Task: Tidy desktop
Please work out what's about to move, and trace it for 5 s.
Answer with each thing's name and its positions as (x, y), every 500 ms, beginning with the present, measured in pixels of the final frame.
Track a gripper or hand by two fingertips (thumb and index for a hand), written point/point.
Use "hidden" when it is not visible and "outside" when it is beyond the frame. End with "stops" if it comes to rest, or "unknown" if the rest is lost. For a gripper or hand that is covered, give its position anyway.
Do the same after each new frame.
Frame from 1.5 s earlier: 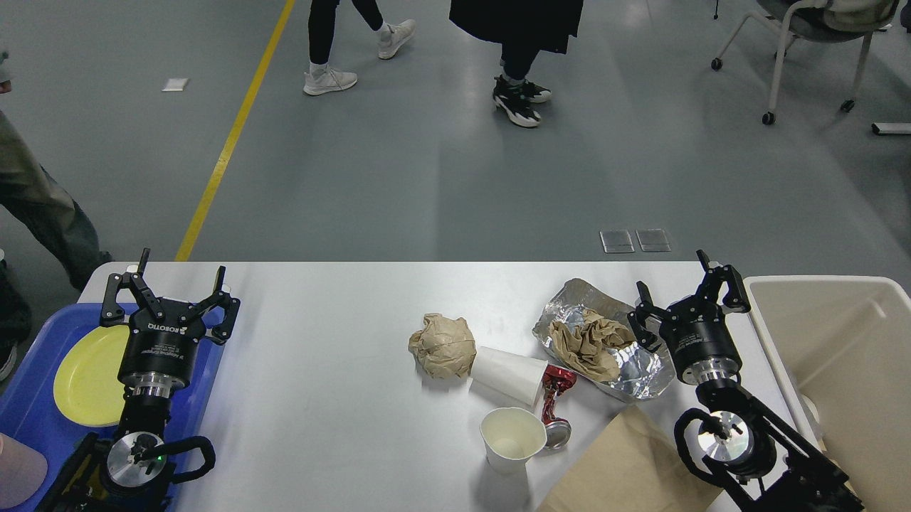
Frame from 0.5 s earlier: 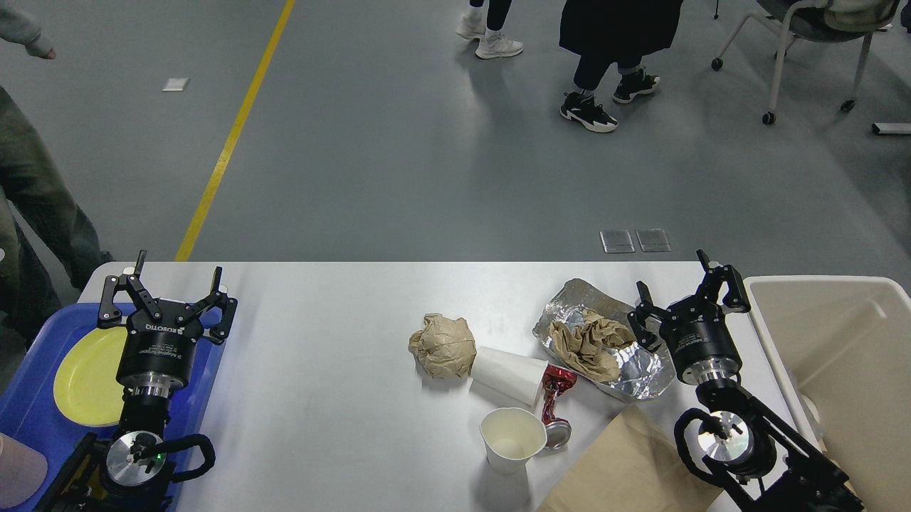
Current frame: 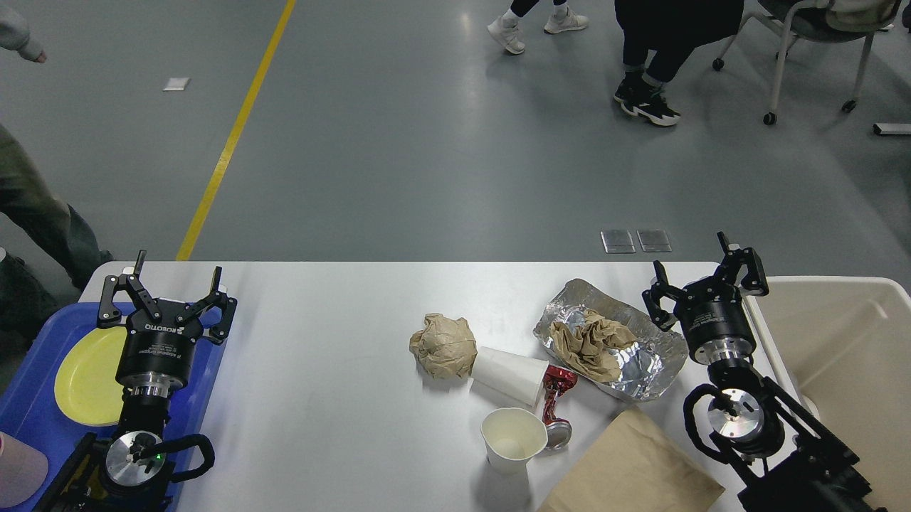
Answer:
hand on the right: (41, 54)/(41, 63) outside outside outside outside (48, 113)/(35, 121) (81, 80)/(70, 88) outside outside outside outside
robot's right gripper: (717, 231)/(660, 258) (736, 239)/(680, 267) (714, 251)/(661, 282) (718, 242)/(664, 274) (701, 184)/(672, 235) (649, 195)/(684, 231) (628, 288)/(700, 294) (674, 329)/(761, 330) (697, 401)/(776, 414) (699, 466)/(770, 495) outside

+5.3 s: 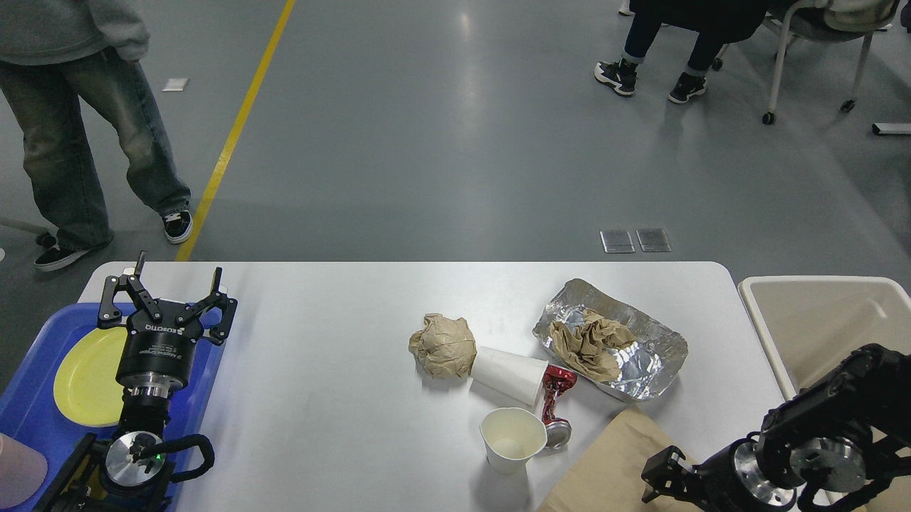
brown paper bag: (631, 479) (631, 482) (630, 482) (641, 473) (695, 429) (777, 351) (848, 319) (881, 355) (866, 401) (859, 417) (851, 434)
robot's right gripper: (649, 504)/outside outside outside outside (753, 425)/(753, 425) (797, 353)/(797, 353) outside outside (906, 428)/(906, 428) (887, 448)/(891, 450) (867, 406)/outside

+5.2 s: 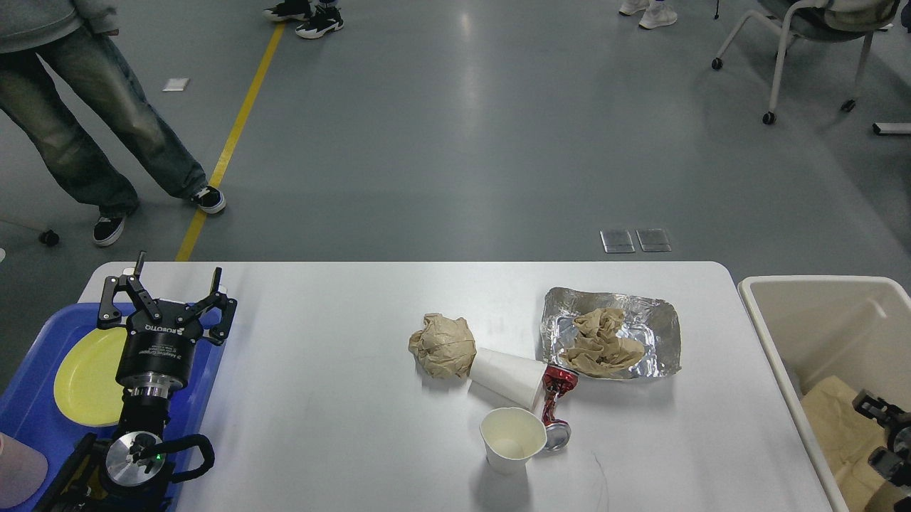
hand on the left: outside outside (7, 38)/(6, 47) (13, 45)/(13, 55) outside outside outside outside (28, 43)/(21, 53) (14, 36)/(9, 45) (6, 51)/(1, 58)
hand on the right: outside (64, 30)/(53, 34) outside outside (144, 19)/(141, 26) outside outside outside outside outside (115, 27)/(122, 33)
robot's right gripper: (881, 400)/outside (868, 330)/outside (770, 243)/(848, 261) (688, 280)/(774, 288) (657, 276)/(736, 282) (603, 299)/(663, 304) (570, 323)/(622, 326) (581, 336)/(632, 336) (587, 344)/(624, 345) (605, 342)/(605, 342) (608, 340)/(608, 340)

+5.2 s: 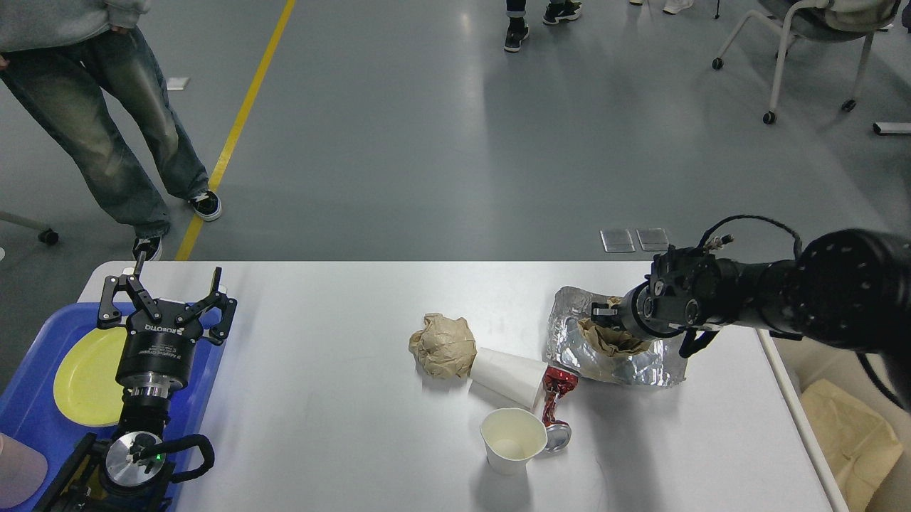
crumpled brown paper: (615, 331) (646, 316) (674, 319) (815, 333) (895, 394) (883, 440) (877, 457) (875, 490) (880, 499) stops
hand on the left: (6, 61)/(1, 68) outside (14, 58)/(10, 68) (15, 49)/(10, 57) (22, 48)/(17, 56) (25, 53)/(18, 62) (22, 56)/(15, 65) (16, 55)/(11, 66) (9, 57)/(4, 68) outside outside
hand on the right: (115, 27)/(122, 33) (152, 35)/(159, 41) (141, 46)/(146, 53) (146, 48)/(151, 55) (161, 36)/(166, 43) (164, 28)/(171, 35) (164, 36)/(170, 42) (165, 37)/(171, 42) (156, 42)/(162, 47) (140, 53)/(146, 59) (124, 65)/(129, 71)
robot's right gripper: (620, 325)/(620, 325) (644, 305)/(644, 305) (672, 307)/(672, 307) (856, 315)/(856, 315) outside (898, 441)/(898, 441) (864, 422)/outside (865, 413)/outside (826, 306)/(893, 334) (691, 246)/(770, 247) (605, 303)/(689, 290)

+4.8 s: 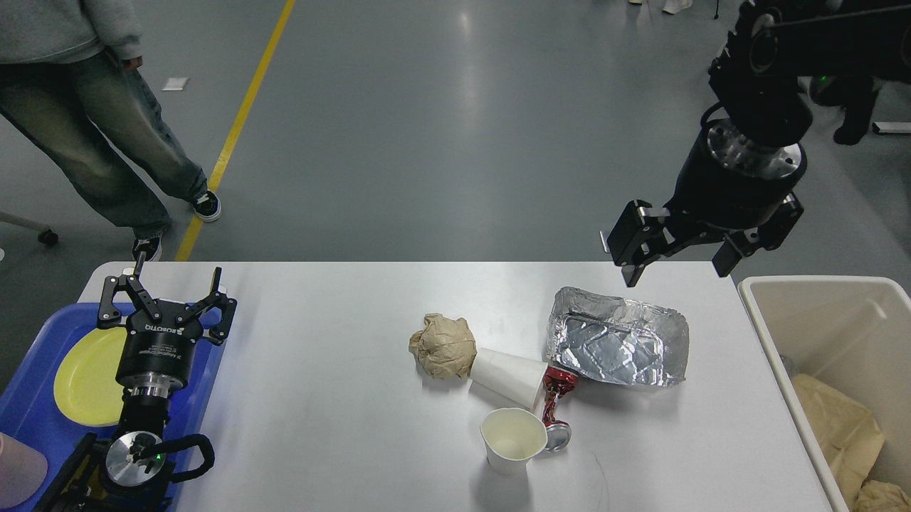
white paper cup: (508, 375) (508, 375) (508, 375) (508, 376) (508, 378) (508, 380) (508, 385) (509, 389) (510, 392) (511, 399) (514, 404)
crushed red can: (557, 407) (557, 407) (557, 407) (557, 407) (557, 407) (557, 410) (559, 414) (561, 417) (562, 418) (569, 421) (572, 421)
hand on the left: outside outside outside outside outside outside outside outside (27, 117)/(27, 132) (33, 104)/(31, 121) (8, 12)/(4, 19)
hand on the right: (125, 64)/(131, 70) (121, 67)/(125, 74) (136, 66)/(143, 72) (145, 60)/(150, 66) (142, 61)/(148, 68) (138, 59)/(144, 66) (137, 57)/(143, 64) (206, 116)/(216, 126) (386, 269)/(405, 282) (323, 261)/(340, 268) (141, 106)/(154, 112)
robot's right gripper: (622, 294)/(706, 281) (595, 291)/(679, 282) (480, 269)/(549, 270) (435, 311)/(491, 311) (426, 320)/(478, 327) (436, 358)/(486, 354) (430, 338)/(478, 339) (431, 348)/(478, 350) (434, 353)/(481, 355) (447, 355)/(474, 356) (462, 370)/(462, 370)

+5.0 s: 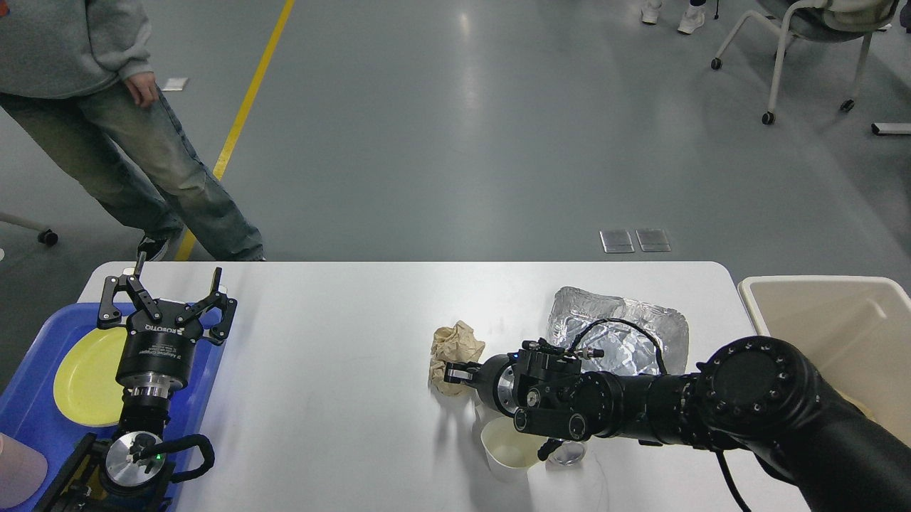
brown paper ball: (455, 360) (479, 336) (502, 312) (608, 273) (717, 258) (819, 290) (880, 356) (885, 420) (888, 418) hidden hidden
hand on the left: (7, 9)/(3, 16) (7, 39)/(2, 44) (7, 69)/(2, 72) outside outside (10, 88)/(1, 88) (28, 96)/(15, 107) (34, 91)/(25, 100) (32, 79)/(26, 88) (28, 80)/(27, 91) (23, 81)/(9, 88)
hand on the right: (135, 101)/(148, 107) (133, 83)/(144, 88) (131, 64)/(140, 70) (128, 54)/(136, 59) (146, 54)/(153, 57) (161, 50)/(169, 51) (170, 34)/(178, 35) (191, 39)/(198, 41) (189, 55)/(198, 56) (185, 57)/(191, 63) (179, 55)/(189, 57)
robot's right gripper: (461, 369)/(461, 369) (452, 352)/(452, 352) (502, 318)/(502, 318) (620, 257)/(620, 257) (705, 260)/(705, 260) (857, 289)/(857, 289) (909, 366)/(909, 366) (885, 441)/(885, 441) (854, 419)/outside (851, 415)/outside (846, 381)/(910, 416)

